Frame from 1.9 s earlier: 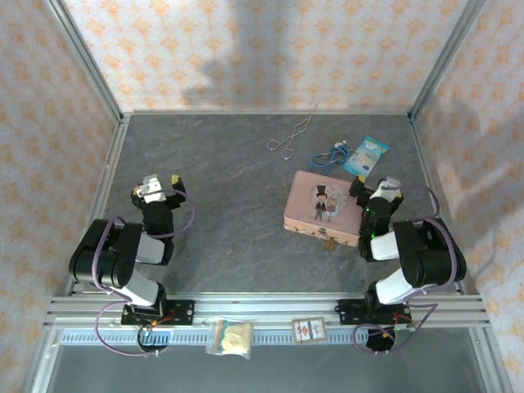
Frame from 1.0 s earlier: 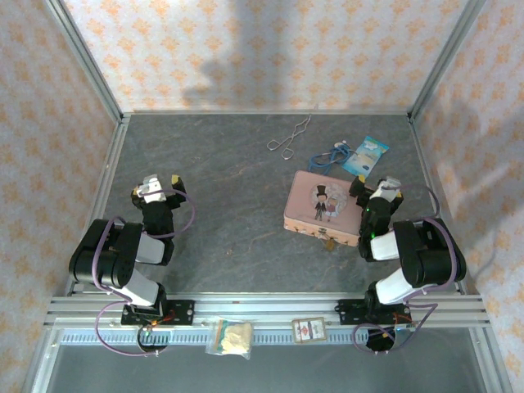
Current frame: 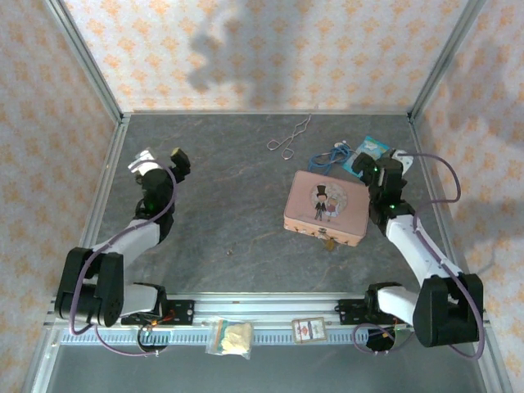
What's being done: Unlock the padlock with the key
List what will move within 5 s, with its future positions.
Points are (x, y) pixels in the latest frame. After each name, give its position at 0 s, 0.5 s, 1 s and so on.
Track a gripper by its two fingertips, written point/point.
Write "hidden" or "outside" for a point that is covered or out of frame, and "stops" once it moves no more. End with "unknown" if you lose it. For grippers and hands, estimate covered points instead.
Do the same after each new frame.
pink tin case: (326, 208) (312, 207) (298, 206) (268, 192) (234, 174) (225, 165) stops
brass padlock: (329, 243) (316, 242) (303, 241) (273, 227) (238, 210) (232, 199) stops
small silver key: (229, 252) (229, 252) (229, 252) (229, 252) (229, 252) (229, 252) hidden (237, 260) (247, 264) (247, 264) hidden
robot's left gripper: (151, 165)/(175, 151) (183, 169)/(206, 155) (174, 175)/(196, 160) (173, 177)/(193, 163) (178, 184)/(198, 171) (197, 209)/(214, 201) (222, 245)/(234, 243) (234, 249)/(245, 249) (245, 248)/(257, 247) (200, 204)/(211, 196) (189, 200)/(198, 190)
robot's right gripper: (366, 157)/(391, 174) (348, 199)/(369, 211) (325, 205)/(341, 210) (288, 194)/(302, 198) (258, 166)/(272, 171) (243, 153)/(266, 154) (270, 167)/(297, 169) (280, 178)/(307, 180) (281, 185)/(305, 187) (248, 251)/(263, 241) (242, 267)/(252, 257)

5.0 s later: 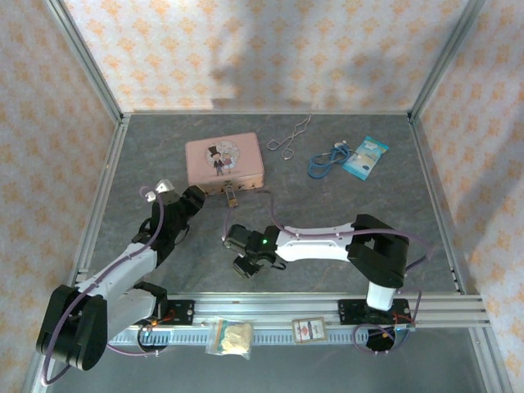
robot's left gripper: (189, 200)/(198, 190) (186, 203)/(195, 193) (190, 201)/(198, 191) (220, 199)/(227, 193) (235, 207)/(243, 200) (235, 204)/(242, 197) (234, 205)/(242, 197) (234, 204)/(242, 196) (236, 201)/(244, 194) (243, 199)/(251, 192) (243, 199)/(251, 193)
robot's right gripper: (242, 267)/(252, 257) (245, 267)/(252, 259) (248, 247)/(248, 247) (259, 210)/(259, 210) (285, 213)/(285, 213) (292, 224)/(304, 230) (294, 227)/(302, 226) (297, 232)/(303, 230) (292, 221)/(292, 221) (272, 215)/(273, 215) (272, 241)/(276, 241)

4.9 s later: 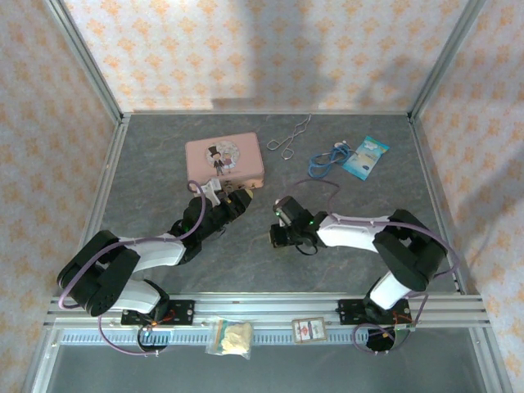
robot's left gripper: (243, 199)/(251, 193) (243, 200)/(251, 194) (241, 200)/(249, 193) (241, 199)/(249, 192) (243, 199)/(251, 192) (263, 204)/(267, 197) (272, 205)/(267, 190) (273, 208)/(267, 193) (272, 205)/(268, 196) (270, 200)/(270, 200) (269, 188)/(269, 188)
robot's right gripper: (274, 237)/(276, 236) (270, 241)/(283, 238) (273, 237)/(282, 235) (278, 236)/(282, 236) (286, 219)/(286, 219) (284, 196)/(284, 196) (276, 190)/(276, 190) (270, 193)/(270, 193) (271, 201)/(271, 201) (272, 204)/(272, 204) (276, 190)/(287, 193)

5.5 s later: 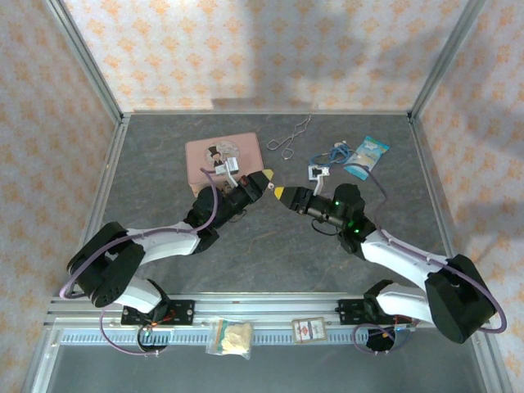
robot's left gripper: (271, 171)/(271, 171) (270, 173)/(270, 173) (273, 173)/(273, 173) (250, 166)/(254, 162) (247, 175)/(253, 169) (250, 173)/(256, 166) (249, 176)/(255, 168) (255, 179)/(260, 171) (258, 181)/(262, 172) (263, 178)/(264, 176) (259, 173)/(259, 173)
robot's right gripper: (276, 190)/(280, 191) (272, 189)/(274, 188) (270, 187)/(270, 187) (271, 191)/(271, 191) (271, 185)/(271, 185) (267, 186)/(267, 186) (269, 188)/(269, 188) (267, 192)/(267, 192) (269, 186)/(269, 186) (266, 187)/(266, 187) (269, 181)/(282, 173)

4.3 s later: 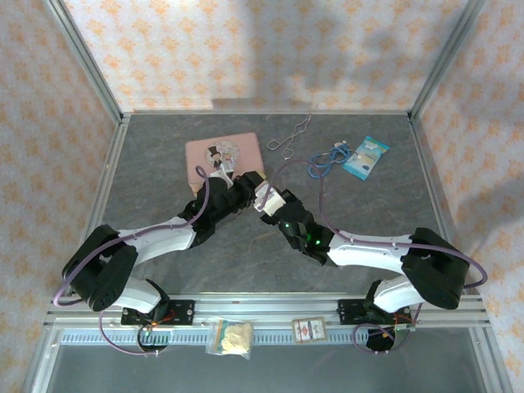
robot's left gripper: (262, 180)/(264, 176) (263, 177)/(263, 177) (260, 167)/(260, 167) (262, 170)/(262, 170) (261, 168)/(261, 168) (261, 168)/(261, 168) (262, 169)/(262, 169) (260, 166)/(260, 166) (259, 167)/(259, 167) (220, 159)/(230, 154) (213, 200)/(227, 190)
robot's right gripper: (266, 187)/(266, 187) (263, 191)/(270, 185) (275, 173)/(285, 169) (267, 177)/(269, 176) (265, 181)/(265, 180) (264, 181)/(264, 180) (263, 181)/(263, 181) (263, 182)/(263, 182) (262, 182)/(262, 182) (263, 187)/(263, 187) (269, 188)/(269, 188)

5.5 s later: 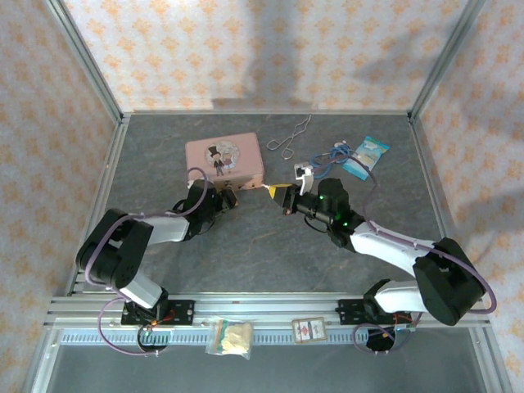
pink tin case: (224, 164) (225, 161) (225, 158) (226, 157) (228, 158) (224, 165) (224, 164) (228, 160) (234, 156) stops
brass padlock: (232, 198) hidden hidden hidden (243, 193) hidden hidden hidden hidden (255, 188) (255, 188)
small silver key: (265, 186) (266, 188) (268, 190) (269, 193) (274, 201) (274, 202) (274, 202) (270, 201) (266, 201) (263, 200) (263, 198)
robot's left gripper: (221, 202)/(232, 196) (230, 196)/(236, 192) (233, 195)/(242, 189) (240, 187)/(243, 185) (243, 188)/(244, 188) (238, 198)/(242, 197) (239, 198)/(244, 196) (248, 197)/(249, 197) (257, 189)/(258, 188) stops
robot's right gripper: (272, 188)/(272, 188) (273, 191)/(273, 191) (273, 192)/(273, 192) (276, 194)/(276, 194) (280, 203)/(280, 203) (279, 205)/(279, 205) (278, 204)/(278, 204) (278, 206)/(278, 206) (270, 207)/(270, 207) (268, 204)/(268, 204) (268, 202)/(268, 202)

